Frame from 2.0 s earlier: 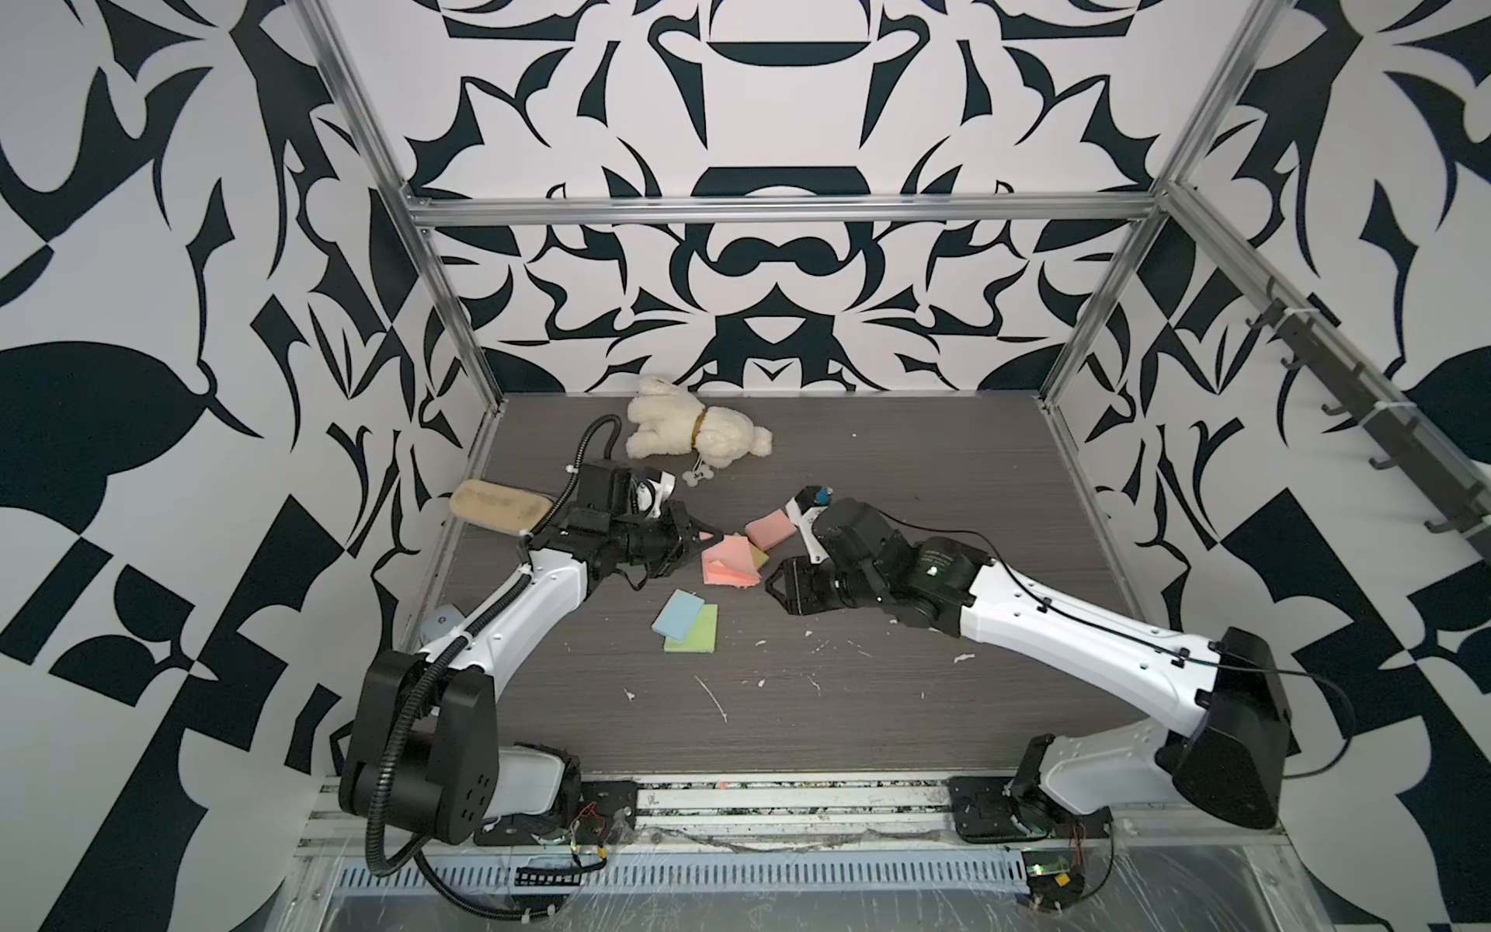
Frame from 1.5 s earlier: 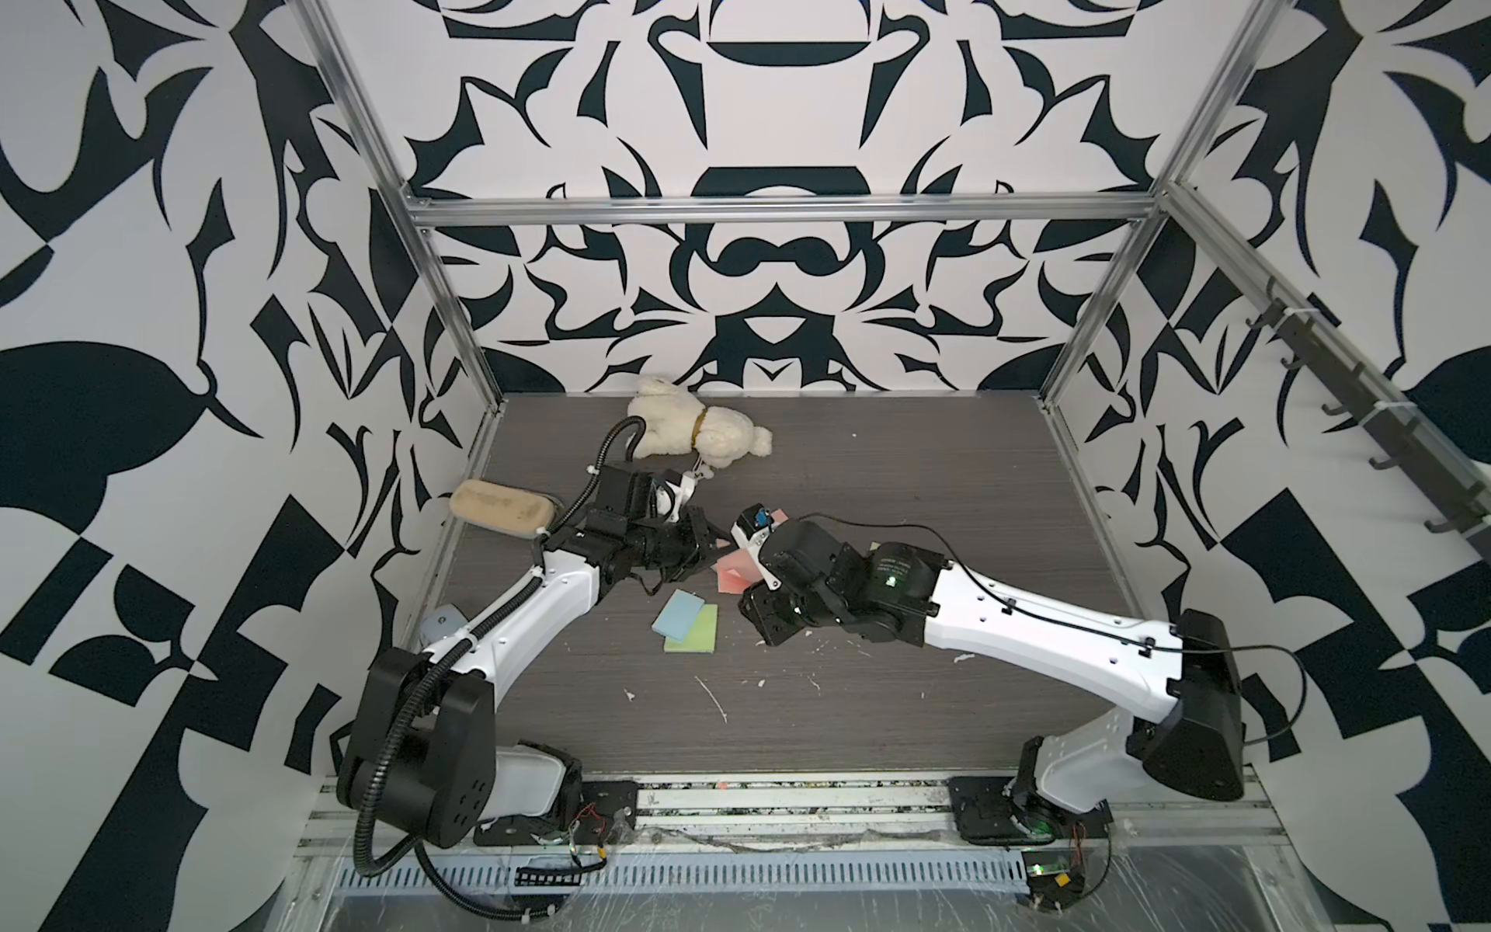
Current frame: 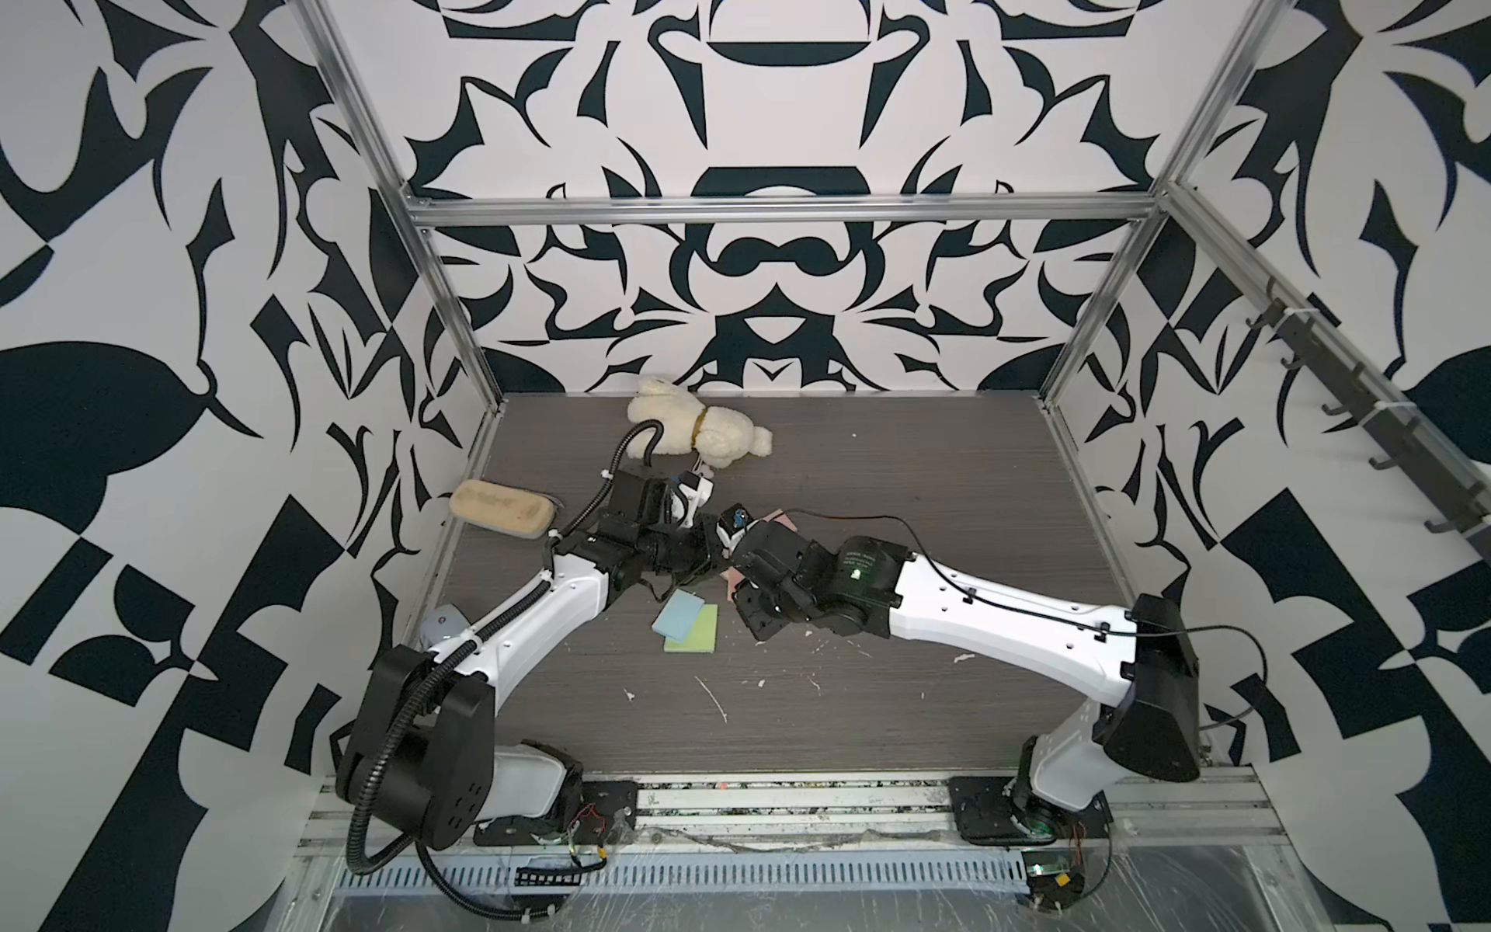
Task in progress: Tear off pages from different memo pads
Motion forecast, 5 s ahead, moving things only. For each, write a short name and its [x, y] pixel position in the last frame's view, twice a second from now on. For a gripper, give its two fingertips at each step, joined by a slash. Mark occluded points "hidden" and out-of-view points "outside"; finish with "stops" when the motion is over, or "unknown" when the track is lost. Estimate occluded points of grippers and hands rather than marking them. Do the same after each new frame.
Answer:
robot's right gripper: [736, 595]/[751, 585] [751, 583]/[752, 583] [741, 589]/[750, 583] [748, 579]/[748, 579] [761, 581]/[780, 570] [757, 608]/[779, 593] [757, 604]/[765, 598] [767, 589]/[767, 589] [769, 590]/[793, 575] [732, 613]/[752, 600] [729, 614]/[747, 603]

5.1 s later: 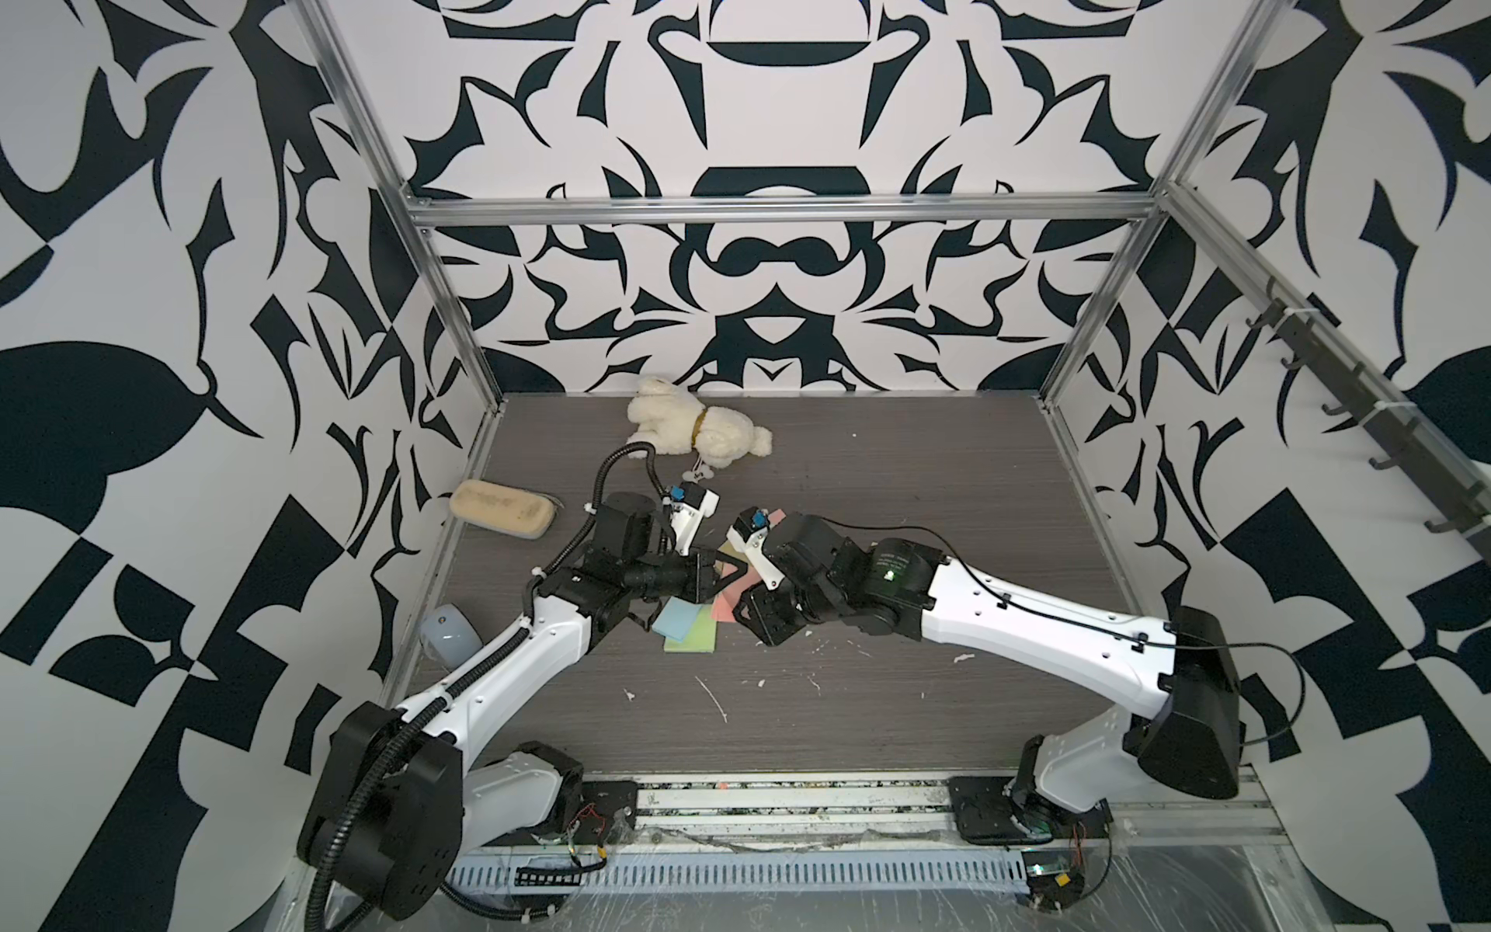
robot's right gripper: [730, 614]/[747, 603] [730, 614]/[745, 605] [745, 604]/[746, 603] [737, 618]/[752, 608] [736, 601]/[738, 600] [756, 598]/[756, 598] [723, 626]/[740, 610] [736, 614]/[746, 606] [735, 619]/[747, 607] [744, 607]/[744, 607] [733, 615]/[742, 606]

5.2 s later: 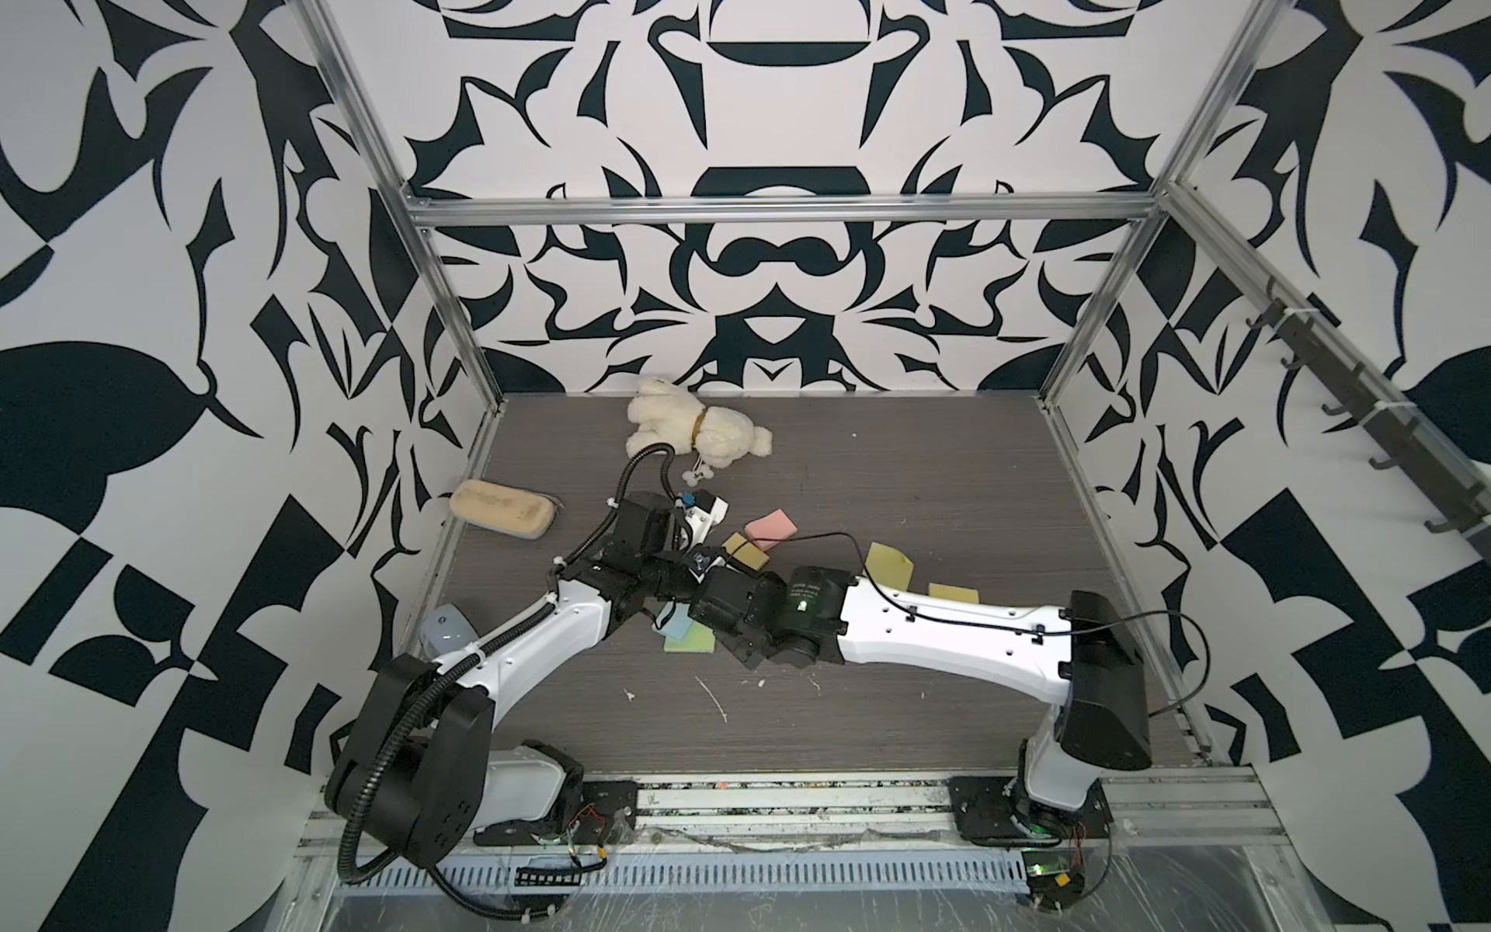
large pink memo pad: hidden hidden hidden [743, 580] [742, 579] [750, 574] [760, 569] [760, 569] [766, 573] [791, 589] [814, 599]
pink memo page: hidden hidden hidden hidden hidden hidden [778, 548] [797, 538] hidden [869, 555] [869, 553]
robot's left gripper: [756, 578]/[757, 578] [754, 575]/[757, 575] [722, 553]/[738, 551] [726, 576]/[747, 579] [738, 577]/[749, 578] [745, 573]/[747, 573] [748, 571]/[750, 571] [747, 571]/[749, 571] [749, 572]/[750, 572] [786, 595]/[789, 595] [789, 596]/[790, 596]
robot's right gripper: [739, 607]/[739, 607] [747, 596]/[747, 596] [758, 580]/[758, 580] [765, 565]/[765, 565] [762, 568]/[762, 568] [774, 552]/[774, 552] [809, 529]/[809, 529] [829, 522]/[829, 522] [881, 498]/[881, 498] [863, 528]/[863, 528] [834, 542]/[852, 539]

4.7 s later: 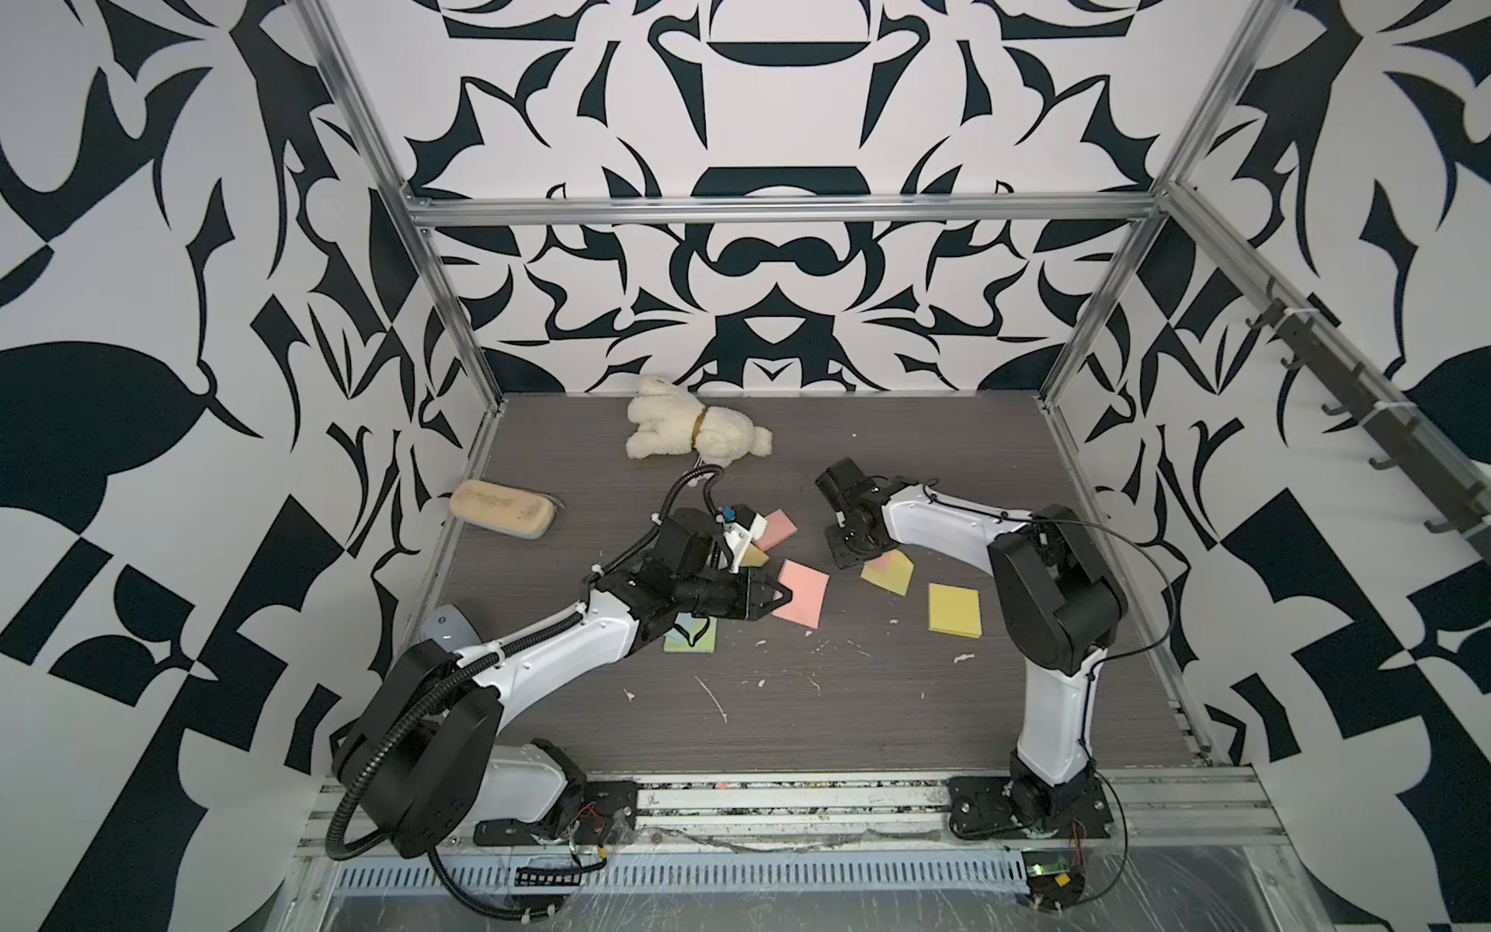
large pink memo pad: [799, 594] [824, 602] [917, 633] [950, 654] [956, 662] stops
yellow memo pad: [738, 559] hidden [738, 559] [738, 559] [738, 559] [738, 559] [738, 559] [738, 559] [735, 559] [711, 542] [704, 540]
robot's left gripper: [787, 595]/[789, 595] [803, 601]/[805, 601] [907, 627]/[909, 627] [941, 658]/[944, 657] [949, 664]/[952, 663] [934, 669]/[952, 660] [892, 650]/[922, 641] [730, 591]/[763, 580] [677, 572]/[709, 558] [667, 559]/[699, 546] [665, 547]/[696, 534]
robot's right gripper: [851, 544]/[851, 544] [838, 524]/[858, 520] [892, 505]/[914, 504] [897, 501]/[919, 501] [898, 504]/[918, 504] [896, 507]/[916, 507] [889, 511]/[908, 512] [829, 557]/[847, 555] [745, 569]/[763, 567] [702, 558]/[720, 556] [717, 526]/[735, 523]

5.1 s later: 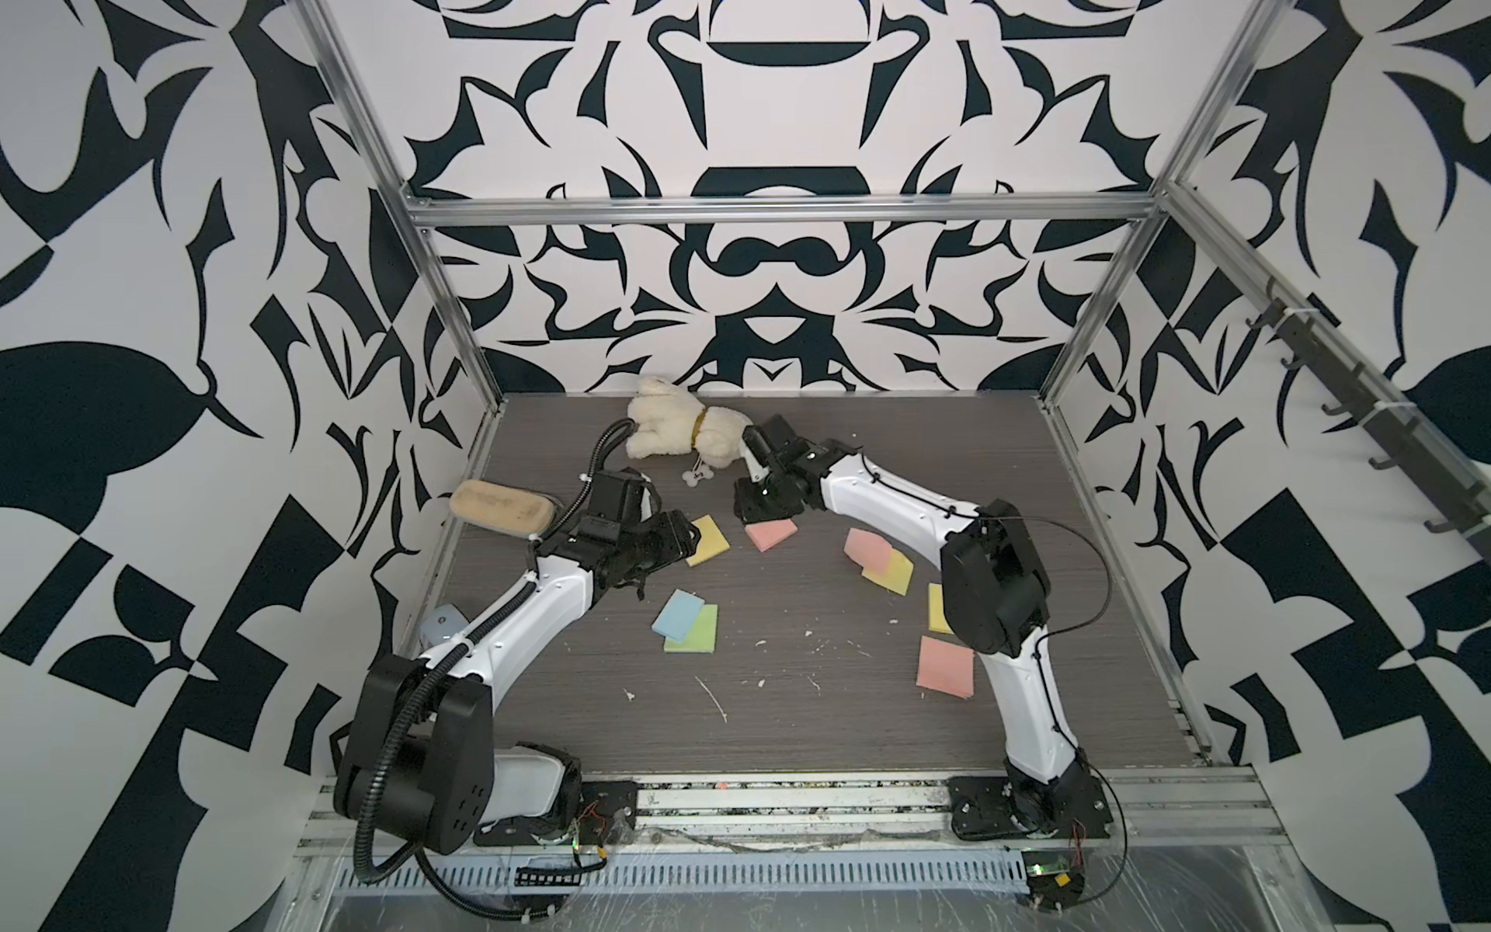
small pink memo pad: [771, 531] [790, 550] [809, 569] [815, 573] [815, 573] [815, 573] [818, 573] [819, 573] [820, 576] [816, 581] [806, 589]
robot's left gripper: [669, 547]/[699, 533] [677, 552]/[705, 538] [685, 554]/[713, 540] [749, 553]/[778, 545] [773, 568]/[801, 561] [795, 577]/[814, 571] [803, 582]/[808, 580] [805, 582]/[809, 581] [805, 585]/[809, 584] [805, 586]/[808, 585] [794, 580]/[801, 577]
robot's right gripper: [731, 504]/[750, 501] [732, 505]/[749, 503] [765, 573]/[782, 568] [823, 553]/[842, 555] [820, 579]/[839, 585] [813, 580]/[827, 586] [816, 575]/[826, 580] [818, 577]/[833, 583] [818, 587]/[830, 593] [824, 589]/[827, 590] [821, 580]/[821, 580]

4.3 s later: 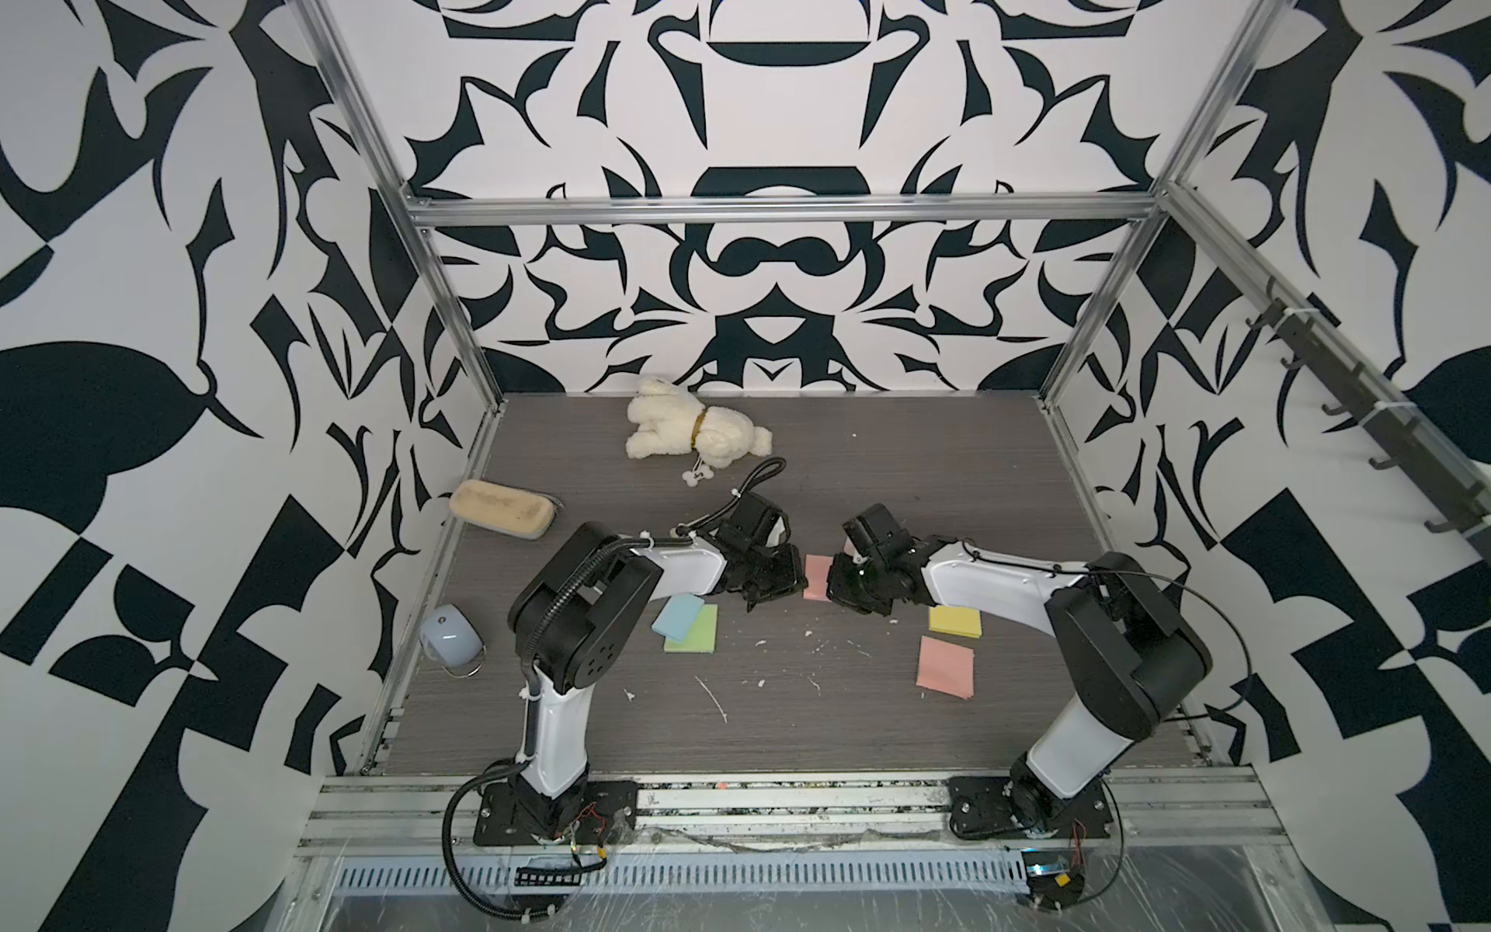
small pink memo pad: [820, 578] [810, 586] [801, 593] [796, 596] [795, 596] [796, 595] [793, 590] [782, 585] [754, 585] [739, 583] [731, 580]
robot's left gripper: [806, 586]/[808, 584] [803, 587]/[805, 586] [754, 541]/[772, 532] [770, 590]/[792, 582] [782, 608]/[790, 605] [783, 607]/[789, 605] [782, 605]/[788, 603] [760, 580]/[776, 572] [732, 568]/[752, 552] [735, 558]/[743, 550] [741, 563]/[743, 561]
robot's right gripper: [821, 588]/[828, 592] [824, 589]/[824, 589] [815, 571]/[815, 571] [803, 605]/[819, 612] [794, 603]/[808, 610] [799, 607]/[807, 611] [802, 604]/[802, 604] [792, 592]/[793, 592] [771, 587]/[771, 588] [756, 597]/[757, 597] [755, 596]/[755, 596]

